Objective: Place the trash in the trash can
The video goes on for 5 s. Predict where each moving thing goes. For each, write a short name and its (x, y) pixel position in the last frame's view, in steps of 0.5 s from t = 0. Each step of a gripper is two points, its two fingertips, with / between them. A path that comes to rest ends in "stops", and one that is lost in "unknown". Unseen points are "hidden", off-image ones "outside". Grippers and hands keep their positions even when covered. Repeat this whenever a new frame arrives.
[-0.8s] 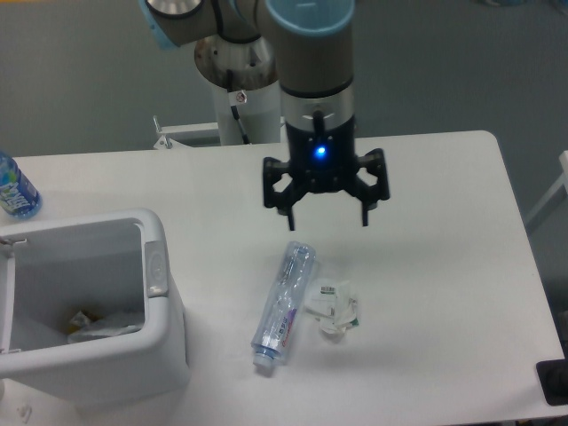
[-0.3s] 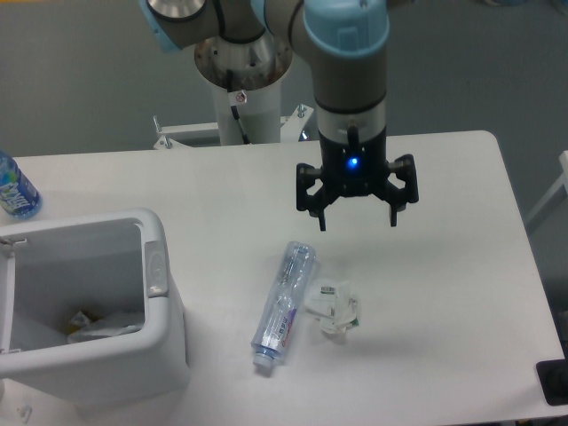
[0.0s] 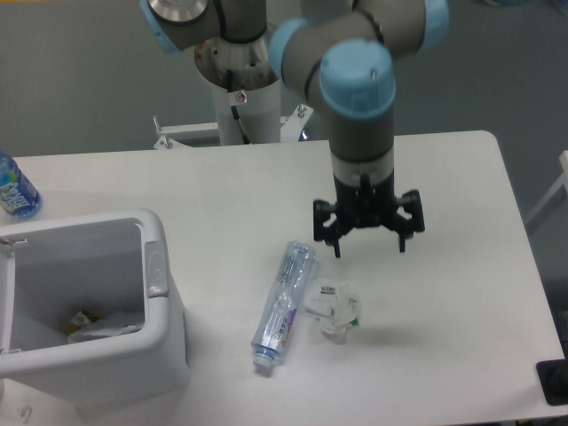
crumpled white wrapper: (333, 308) (333, 308) (333, 308) (339, 312) (350, 323) (362, 340) (288, 315) (117, 286) (74, 295) (105, 318) (105, 318)
gripper: (398, 247)/(340, 252) (399, 277)/(347, 272) (384, 291)/(336, 283) (371, 300)/(344, 295) (364, 299)/(364, 299) (384, 320)/(384, 320) (341, 291)/(341, 291) (132, 246)/(132, 246) (102, 245)/(25, 222) (185, 248)/(106, 232) (338, 307)/(273, 301)

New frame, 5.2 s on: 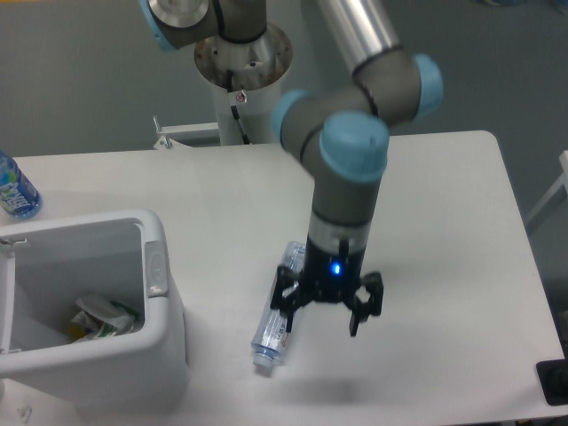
clear plastic bottle: (285, 304) (285, 304) (285, 304) (285, 304) (301, 308) (316, 312) (315, 314) (205, 292) (96, 271) (93, 305) (81, 323)
gripper: (359, 329)/(300, 325) (315, 359)/(262, 351) (286, 366)/(237, 356) (282, 372)/(236, 362) (275, 370)/(251, 365) (290, 368)/(272, 365) (368, 394)/(343, 396) (263, 331)/(230, 331) (59, 312)/(22, 306) (14, 338)/outside (206, 312)/(110, 309)

